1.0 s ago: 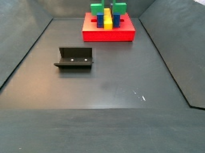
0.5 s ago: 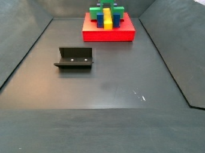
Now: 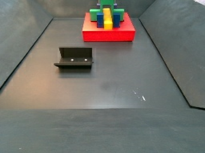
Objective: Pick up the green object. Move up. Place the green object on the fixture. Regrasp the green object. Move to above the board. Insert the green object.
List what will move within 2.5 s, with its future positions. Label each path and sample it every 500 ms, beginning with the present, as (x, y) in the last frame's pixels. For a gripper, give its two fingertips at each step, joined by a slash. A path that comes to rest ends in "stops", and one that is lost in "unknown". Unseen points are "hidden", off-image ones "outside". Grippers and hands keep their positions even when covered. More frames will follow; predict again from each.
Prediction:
green arch-shaped block: (107, 10) (107, 10) (108, 10) (108, 11) (107, 11) (107, 16)
gripper: (102, 2)/(110, 2) (102, 3)/(110, 3) (103, 4)/(111, 3) (103, 4)/(111, 4) (102, 5)/(110, 5) (102, 10)/(110, 10)

